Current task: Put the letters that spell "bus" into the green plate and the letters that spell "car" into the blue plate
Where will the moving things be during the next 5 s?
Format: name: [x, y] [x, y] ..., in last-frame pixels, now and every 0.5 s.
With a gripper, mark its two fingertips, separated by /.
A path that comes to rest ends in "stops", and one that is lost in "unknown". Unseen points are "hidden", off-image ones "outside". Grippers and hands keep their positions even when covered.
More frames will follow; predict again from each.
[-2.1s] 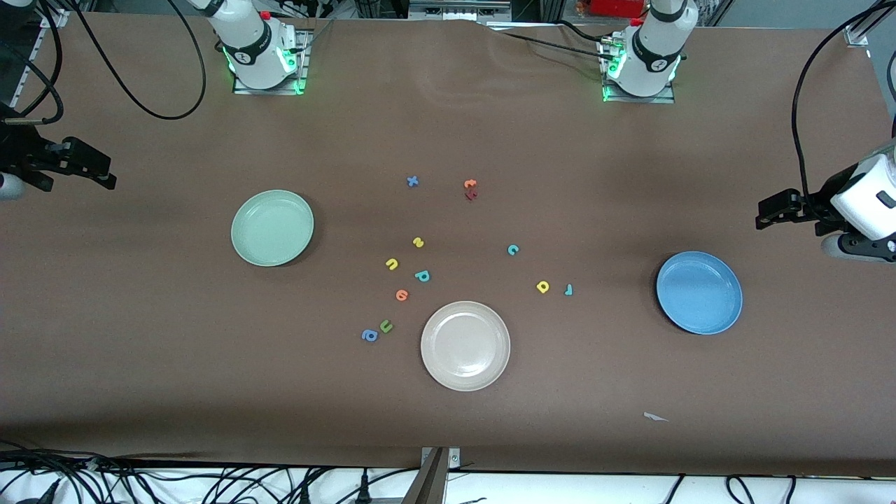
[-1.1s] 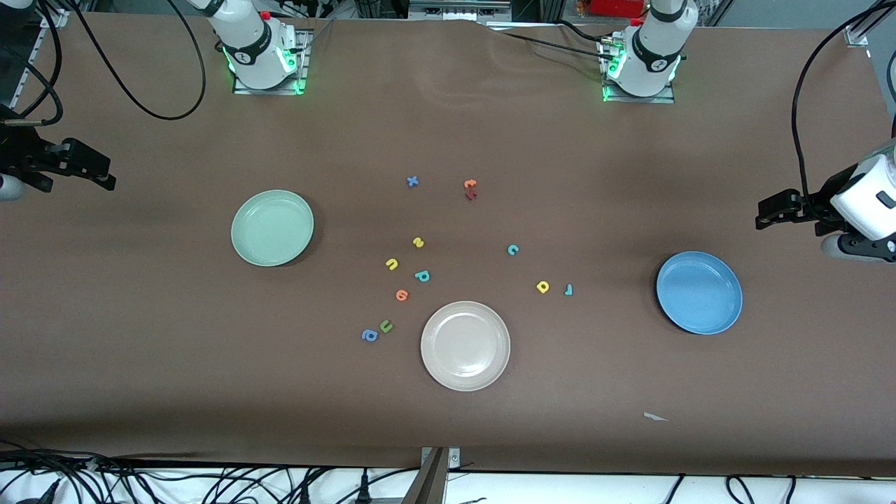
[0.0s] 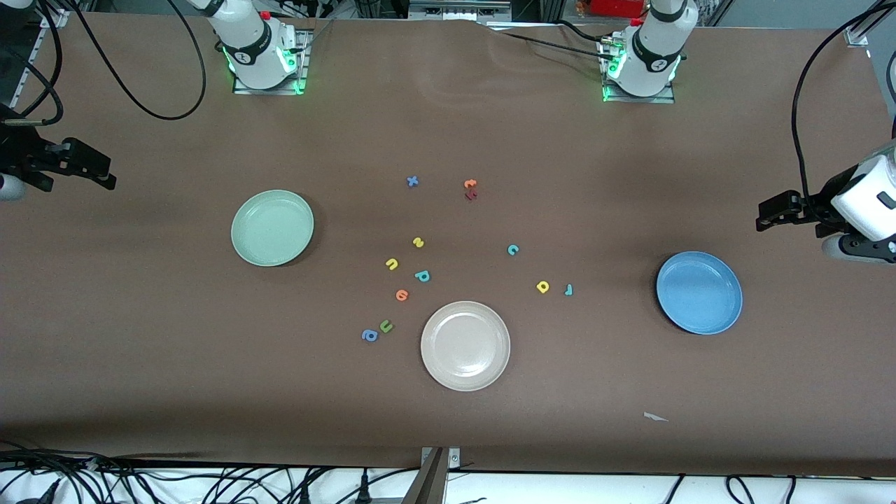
robot's left gripper: [754, 227]/[808, 233] [753, 228]/[807, 234] [752, 228]/[805, 234] [751, 229]/[804, 235] [751, 229]/[804, 235] [751, 229]/[804, 235] [747, 230]/[800, 237] [654, 258]/[701, 264] [566, 262]/[605, 268] [547, 265]/[585, 272] [552, 282]/[587, 287]
robot's right gripper: [56, 187]/[113, 186] [55, 187]/[113, 186] [55, 187]/[113, 185] [55, 185]/[112, 183] [55, 184]/[112, 183] [54, 184]/[111, 183] [58, 178]/[115, 177] [149, 219]/[200, 217] [290, 247]/[329, 263] [340, 258]/[367, 279] [359, 259]/[377, 273]

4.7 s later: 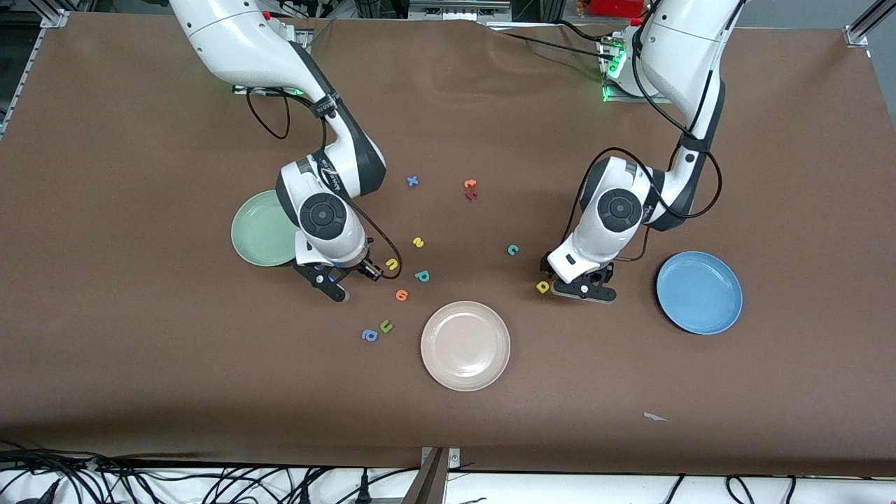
yellow letter u: [392, 263] hidden hidden hidden hidden hidden hidden hidden [281, 221] stops
robot's left gripper: [547, 275]/[583, 281] [552, 289]/[585, 294] [553, 292]/[576, 295] [554, 293]/[570, 295] [554, 292]/[565, 294] [557, 292]/[564, 293] [557, 292]/[564, 293] [588, 291]/[595, 292] [663, 302]/[671, 304] [676, 298]/[699, 308] [585, 285]/[620, 297]
robot's right gripper: [348, 259]/[369, 275] [370, 258]/[387, 271] [380, 259]/[397, 272] [386, 264]/[394, 270] [315, 260]/[324, 264] [272, 222]/[281, 226] [267, 215]/[298, 231] [333, 220]/[363, 243] [395, 241]/[411, 253] [407, 236]/[424, 246] [411, 244]/[422, 251]

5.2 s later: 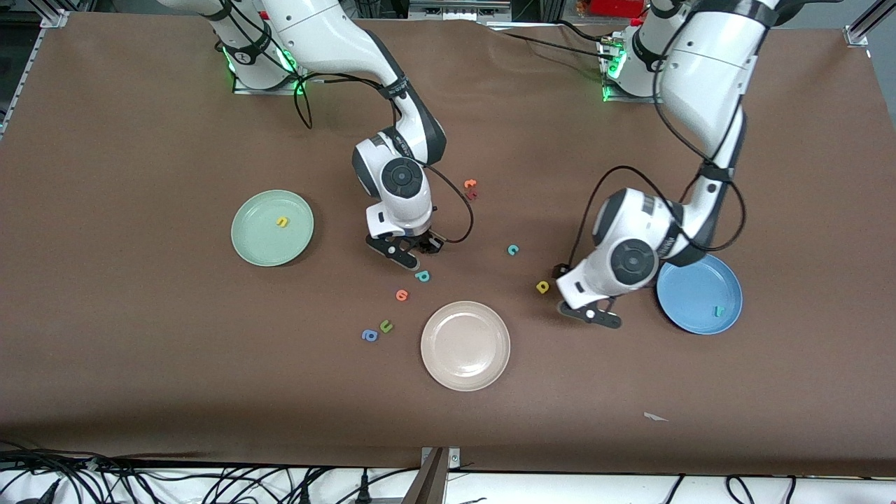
yellow letter a: [543, 287] hidden hidden hidden hidden hidden hidden [711, 312] stops
robot's left gripper: [559, 278]/[594, 288] [527, 279]/[560, 285] [528, 284]/[554, 288] [534, 286]/[547, 287] [551, 290]/[564, 292] [641, 300]/[653, 304] [687, 301]/[710, 311] [595, 292]/[631, 299] [524, 268]/[559, 264] [494, 247]/[525, 241] [501, 250]/[525, 245]
robot's right gripper: [412, 245]/[421, 250] [398, 243]/[407, 247] [302, 243]/[313, 247] [253, 225]/[267, 230] [255, 221]/[290, 236] [326, 234]/[358, 256] [393, 260]/[408, 279] [413, 262]/[426, 281] [416, 265]/[427, 282] [414, 269]/[420, 278] [337, 260]/[346, 268]

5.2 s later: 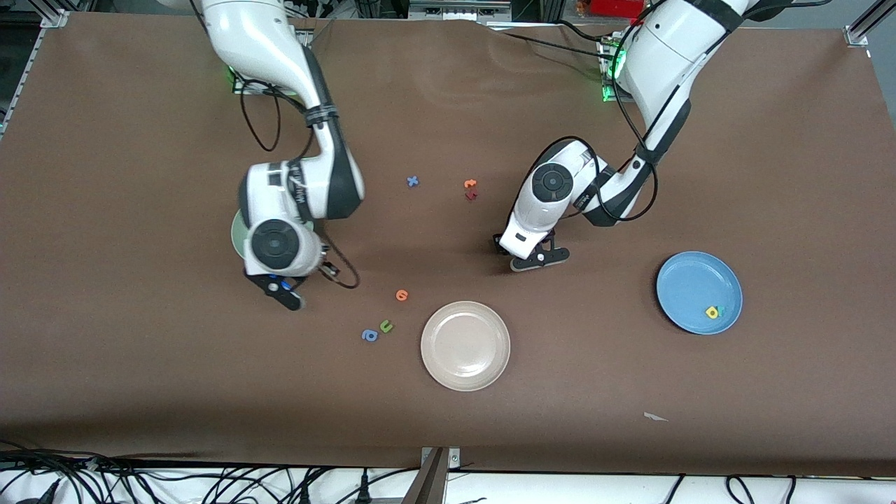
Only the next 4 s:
robot's left gripper: [502, 251]/[524, 246] [504, 252]/[520, 249] [506, 252]/[517, 249] [516, 253]/[527, 251] [592, 277]/[603, 276] [677, 287]/[688, 291] [680, 295]/[716, 308] [702, 283]/[744, 291] [732, 241]/[779, 246]
robot's right gripper: [307, 254]/[316, 261] [263, 233]/[276, 242] [250, 226]/[282, 248] [179, 224]/[225, 237] [108, 213]/[161, 221] [66, 205]/[121, 208] [68, 161]/[123, 161] [66, 159]/[120, 160] [65, 167]/[119, 168]

